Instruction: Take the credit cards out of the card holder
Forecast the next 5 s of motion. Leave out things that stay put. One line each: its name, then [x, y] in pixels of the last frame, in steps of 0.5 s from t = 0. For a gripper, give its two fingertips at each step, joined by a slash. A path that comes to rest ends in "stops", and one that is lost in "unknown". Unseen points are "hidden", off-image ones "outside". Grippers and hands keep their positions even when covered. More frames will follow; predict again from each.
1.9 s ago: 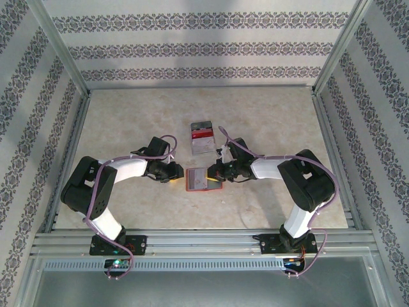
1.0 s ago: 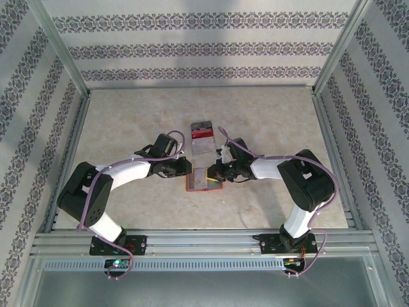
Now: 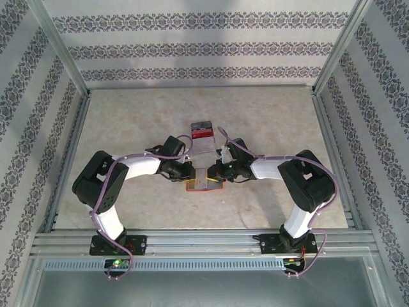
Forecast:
white patterned credit card: [201, 178] [210, 175] [212, 163] [212, 150] [210, 149] [206, 152] [206, 152] [203, 147] [201, 140] stops
robot's left gripper: [194, 178]/[196, 177] [194, 177]/[197, 177] [194, 148]/[201, 149] [186, 144]/[196, 164] [194, 138]/[200, 162] [203, 151]/[203, 151] [204, 151]/[204, 151] [194, 146]/[199, 161] [160, 149]/[178, 163] [149, 152]/[171, 163] [149, 153]/[171, 164]
robot's right gripper: [205, 178]/[205, 178] [214, 173]/[214, 173] [215, 160]/[216, 160] [219, 147]/[219, 147] [213, 150]/[213, 150] [211, 152]/[211, 152] [210, 154]/[211, 150] [210, 149]/[210, 149] [206, 138]/[206, 138] [202, 140]/[202, 140] [201, 139]/[201, 139]

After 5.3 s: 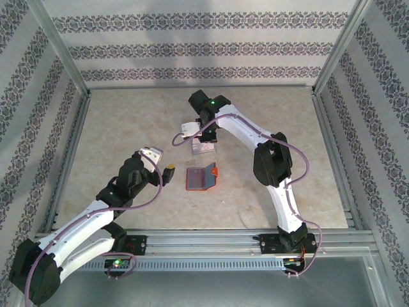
orange card holder: [201, 178] [201, 178] [201, 178] [201, 178] [202, 178] [203, 178] [204, 178] [205, 179] [210, 179] [214, 179] [217, 179]
robot's left gripper: [150, 154]/[171, 165] [150, 154]/[172, 165] [151, 156]/[172, 166] [160, 158]/[179, 162] [179, 171]/[187, 170] [191, 176]/[196, 174] [191, 177]/[196, 176] [194, 180]/[198, 178] [202, 179]/[205, 178] [207, 178]/[210, 177] [214, 176]/[218, 175]
robot's right gripper: [202, 139]/[202, 139] [201, 140]/[201, 140] [201, 137]/[201, 129] [192, 138]/[198, 136] [202, 171]/[207, 171] [209, 175]/[210, 175] [210, 175]/[211, 175] [211, 177]/[212, 177] [213, 175]/[213, 175] [221, 176]/[222, 176] [222, 180]/[222, 180]

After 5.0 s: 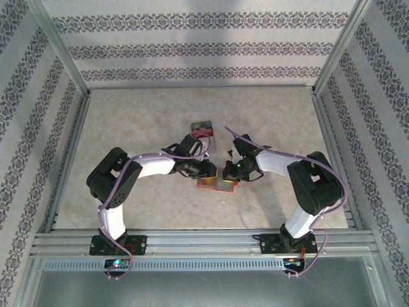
robot's left gripper: [214, 176]/[217, 175] [220, 176]/[224, 175] [219, 166]/[224, 166] [196, 170]/[203, 168] [201, 173]/[205, 171] [203, 173]/[204, 173] stops
robot's right gripper: [222, 180]/[222, 180] [222, 179]/[222, 179] [221, 179]/[221, 179] [221, 179]/[221, 179] [221, 179]/[221, 179] [221, 178]/[223, 178] [211, 170]/[217, 171] [205, 174]/[213, 175] [202, 176]/[210, 177] [212, 176]/[220, 177] [229, 175]/[238, 175]

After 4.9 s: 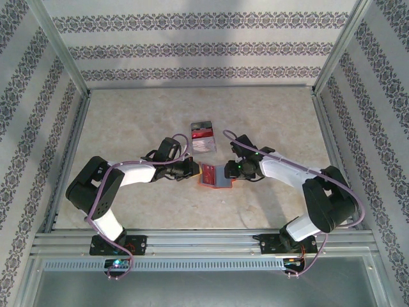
robot's right gripper: [227, 175]/[235, 175] [227, 164]/[232, 164] [205, 171]/[206, 172] [217, 177]/[218, 177] [218, 178]/[219, 178] [223, 176]/[225, 177] [214, 163]/[216, 164] [204, 175]/[206, 176] [210, 178]/[213, 178] stops

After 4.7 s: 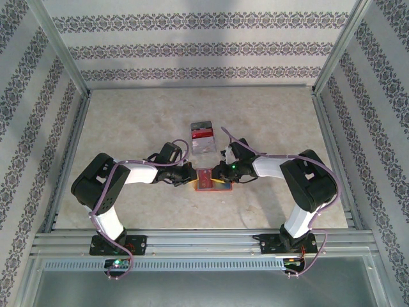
red credit card: [206, 179] [206, 179] [206, 179] [206, 179] [210, 179] [211, 179] [211, 179] [214, 177] [219, 166] [217, 153] [211, 152]
robot's left gripper: [198, 178]/[198, 178] [198, 178]/[198, 178] [198, 178]/[198, 178] [198, 178]/[198, 178] [197, 178]/[198, 178] [198, 178]/[198, 178] [198, 178]/[198, 178] [197, 178]/[197, 178] [187, 163]/[192, 161] [172, 136]/[181, 143] [184, 139]/[188, 156]
robot's right gripper: [210, 179]/[212, 180] [209, 179]/[211, 179] [209, 178]/[211, 179] [211, 179]/[211, 179] [216, 179]/[216, 179] [214, 179]/[216, 180] [212, 179]/[214, 180] [216, 176]/[216, 176] [222, 169]/[222, 169] [223, 151]/[223, 151] [218, 153]/[218, 152]

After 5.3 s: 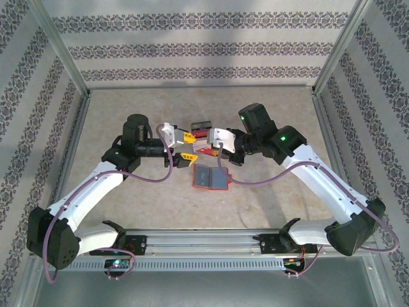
red credit card: [206, 152] [206, 152] [206, 152] [204, 150] [201, 140] [199, 134] stops
robot's left gripper: [196, 142]/[197, 157] [202, 150]/[202, 151] [203, 150]/[203, 150] [197, 144]/[199, 158] [168, 146]/[181, 167] [149, 152]/[170, 166] stops
robot's right gripper: [213, 152]/[213, 152] [211, 153]/[211, 153] [210, 154]/[210, 152] [210, 152]/[210, 152] [208, 140]/[208, 140] [202, 134]/[202, 134] [204, 133]/[204, 133] [203, 132]/[203, 132] stops

